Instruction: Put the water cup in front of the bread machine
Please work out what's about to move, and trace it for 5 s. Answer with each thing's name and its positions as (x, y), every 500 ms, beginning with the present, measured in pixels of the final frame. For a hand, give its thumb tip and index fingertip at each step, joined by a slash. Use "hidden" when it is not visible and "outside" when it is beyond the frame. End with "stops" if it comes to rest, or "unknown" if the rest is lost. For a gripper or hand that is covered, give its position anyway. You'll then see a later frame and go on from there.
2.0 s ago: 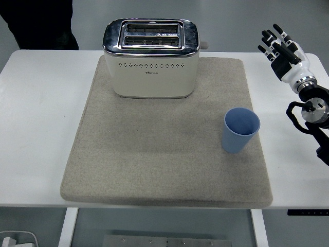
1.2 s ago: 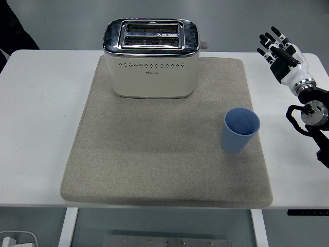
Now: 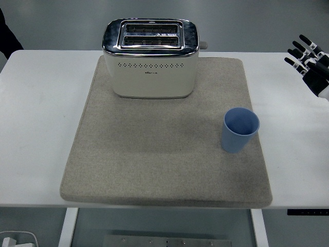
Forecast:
black and white robot hand: (308, 63)/(300, 35) (280, 88)/(285, 57) (287, 111)/(290, 77) (294, 140)/(295, 103) (281, 149)/(283, 112) (267, 148)/(270, 111) (259, 145)/(263, 107) (254, 143)/(256, 105) (249, 143)/(251, 105) (239, 146)/(240, 106) (234, 144)/(235, 105)

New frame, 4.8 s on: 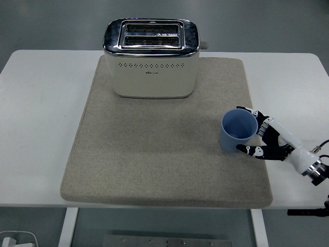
blue plastic cup: (239, 130) (236, 129) (234, 129) (234, 126) (218, 118) (183, 114) (146, 114) (132, 112) (143, 106) (144, 107) (143, 110)
black and white robot hand: (236, 146)/(237, 107) (231, 142)/(231, 103) (227, 142)/(227, 105) (225, 139)/(224, 102) (211, 130)/(208, 93) (177, 128)/(171, 91) (140, 130)/(132, 93) (126, 127)/(119, 92) (136, 119)/(130, 86) (137, 120)/(133, 85) (135, 122)/(133, 83)

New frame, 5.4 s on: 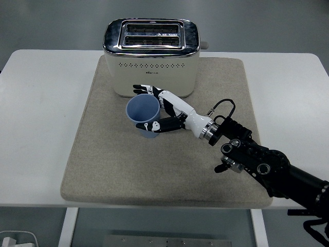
black and white robot hand: (136, 125)/(133, 86) (137, 123)/(134, 83) (135, 121)/(132, 81) (131, 119)/(128, 77) (134, 111)/(132, 69) (158, 90)/(157, 50) (192, 73)/(194, 34) (208, 52)/(213, 23) (212, 44)/(207, 28) (217, 36)/(211, 23) (224, 31)/(218, 19)

